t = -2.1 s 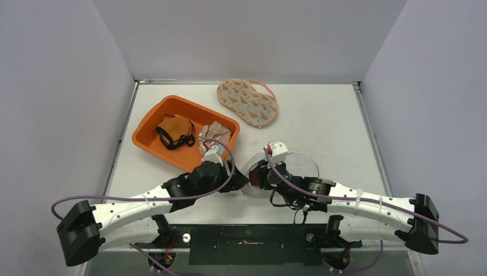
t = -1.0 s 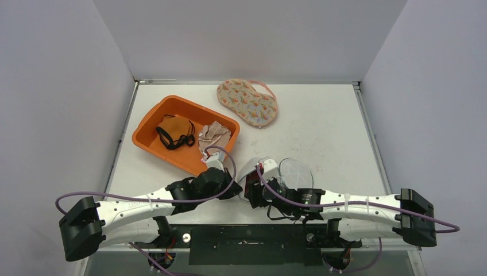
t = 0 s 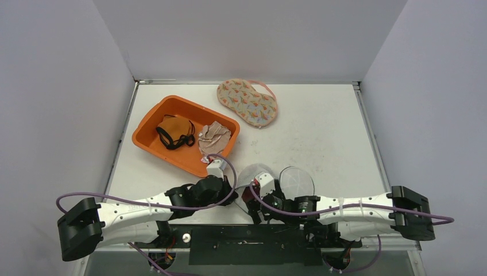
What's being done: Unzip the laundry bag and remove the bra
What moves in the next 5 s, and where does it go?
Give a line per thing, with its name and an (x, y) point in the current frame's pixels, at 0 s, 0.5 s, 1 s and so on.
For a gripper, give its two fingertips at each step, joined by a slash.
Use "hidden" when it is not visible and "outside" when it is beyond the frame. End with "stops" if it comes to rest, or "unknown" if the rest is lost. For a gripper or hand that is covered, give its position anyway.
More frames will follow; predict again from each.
robot's left gripper: (237, 195)/(237, 195) (237, 195)/(237, 195) (237, 195)/(237, 195) (236, 195)/(236, 195) (235, 197)/(235, 197) (228, 198)/(242, 198) (232, 201)/(243, 201) (234, 201)/(234, 201) (233, 200)/(233, 200) (235, 199)/(235, 199) (231, 201)/(231, 201)
robot's right gripper: (250, 211)/(266, 200) (249, 199)/(265, 191) (247, 201)/(261, 192) (253, 194)/(256, 193) (257, 193)/(268, 190) (254, 195)/(267, 191) (244, 195)/(257, 193) (245, 197)/(260, 194) (250, 193)/(264, 193) (235, 193)/(248, 188) (244, 191)/(249, 189)

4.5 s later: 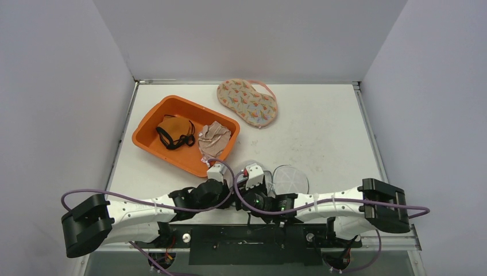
white mesh laundry bag: (269, 184) (267, 184) (266, 184) (264, 183) (266, 186) (266, 186) (265, 185) (265, 185) (263, 187) stops
robot's left gripper: (235, 199)/(235, 199) (230, 201)/(230, 201) (230, 201)/(230, 201) (229, 202)/(229, 202) (227, 201)/(227, 201) (227, 202)/(227, 202) (226, 202)/(226, 202) (226, 202)/(226, 202) (226, 201)/(226, 201) (230, 195)/(230, 195) (227, 201)/(227, 201)
robot's right gripper: (235, 193)/(248, 188) (244, 191)/(249, 189) (239, 193)/(252, 188) (237, 190)/(247, 186) (247, 188)/(249, 188) (238, 196)/(251, 190) (235, 192)/(246, 188) (241, 190)/(242, 189) (244, 192)/(245, 192) (245, 191)/(248, 189) (232, 193)/(246, 184)

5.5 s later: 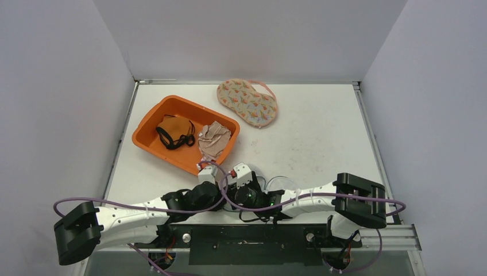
white mesh laundry bag: (259, 188) (261, 188) (258, 189) (255, 189) (253, 189) (255, 184) (255, 180) (254, 176) (258, 179) (271, 177) (272, 178)
dark red bra: hidden (243, 192) (243, 192) (243, 192) (243, 190) (247, 181) (250, 172) (253, 162) (262, 155) (271, 147) (272, 159)
robot's left gripper: (226, 201)/(226, 201) (225, 201)/(225, 201) (226, 201)/(226, 201) (226, 199)/(226, 199) (225, 187)/(225, 187) (228, 187)/(228, 187) (234, 181)/(234, 181) (237, 181)/(237, 181) (236, 183)/(236, 183) (230, 177)/(244, 176) (226, 180)/(239, 178)
robot's right gripper: (230, 193)/(243, 186) (229, 189)/(242, 184) (232, 185)/(235, 184) (234, 185)/(235, 185) (240, 186)/(241, 185) (245, 181)/(245, 180) (248, 169)/(249, 169) (256, 151)/(257, 150) (267, 138)/(267, 137) (272, 127)/(273, 126) (274, 146)/(275, 146)

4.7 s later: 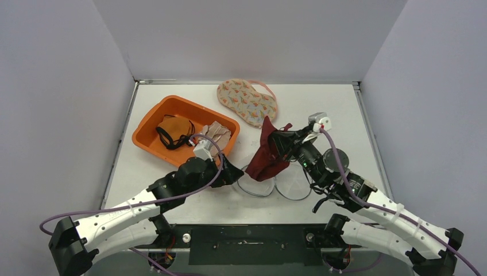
dark red bra: (269, 152) (274, 166) (284, 170) (285, 173) (285, 174) (285, 174) (284, 174) (283, 168) (281, 162) (276, 181) (274, 178)
robot's left gripper: (230, 174)/(243, 172) (225, 181)/(238, 179) (225, 183)/(239, 180) (225, 183)/(239, 180) (227, 182)/(240, 180) (228, 185)/(241, 182) (228, 185)/(240, 183) (226, 181)/(239, 178) (222, 144)/(236, 150) (254, 143)/(256, 166) (259, 148)/(261, 169)
robot's right gripper: (273, 131)/(274, 131) (278, 151)/(278, 151) (271, 171)/(282, 168) (268, 160)/(291, 159) (299, 156)/(313, 169) (297, 171)/(304, 181) (296, 175)/(296, 176) (306, 158)/(306, 159) (293, 148)/(293, 148) (279, 160)/(279, 159) (277, 159)/(277, 158)

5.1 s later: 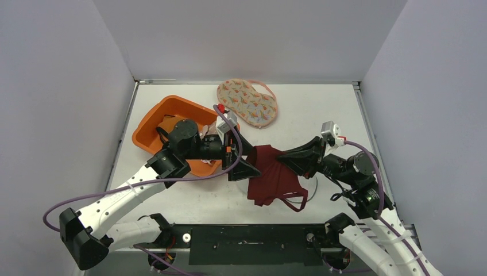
dark red bra: (275, 176) (273, 166) (272, 166) (227, 128) (191, 109) (183, 126) (183, 136) (183, 140) (183, 143) stops
robot's left gripper: (259, 153)/(261, 172) (262, 154)/(265, 166) (267, 159)/(267, 160) (217, 120)/(217, 121) (177, 111)/(177, 111) (176, 125)/(176, 125) (176, 141)/(176, 141) (173, 145)/(176, 139) (163, 142)/(171, 131) (182, 134)/(183, 133) (169, 144)/(171, 142)
robot's right gripper: (278, 155)/(278, 154) (281, 147)/(282, 146) (276, 152)/(285, 138) (296, 140)/(311, 130) (287, 162)/(302, 160) (288, 165)/(302, 164) (287, 167)/(301, 166) stops

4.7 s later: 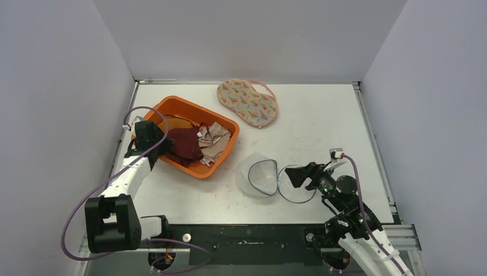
white mesh laundry bag: (275, 178) (275, 178) (275, 178) (275, 178) (275, 178) (272, 178) (269, 176) (271, 163) (275, 146) (279, 150) (286, 152)
robot's left gripper: (172, 142)/(173, 142) (186, 133)/(194, 128) (237, 165)/(254, 170) (247, 167)/(254, 170) (244, 170)/(244, 170) (240, 170)/(240, 170) (238, 171)/(238, 171) (242, 166)/(242, 166) (260, 147)/(260, 147) (256, 147)/(259, 148) (251, 149)/(269, 151)
robot's right gripper: (286, 168)/(301, 167) (288, 168)/(302, 167) (294, 165)/(311, 172) (305, 167)/(322, 180) (307, 172)/(320, 182) (303, 178)/(313, 187) (306, 183)/(306, 183) (307, 141)/(307, 142) (307, 119)/(307, 119) (302, 118)/(303, 118) (306, 129)/(306, 129)

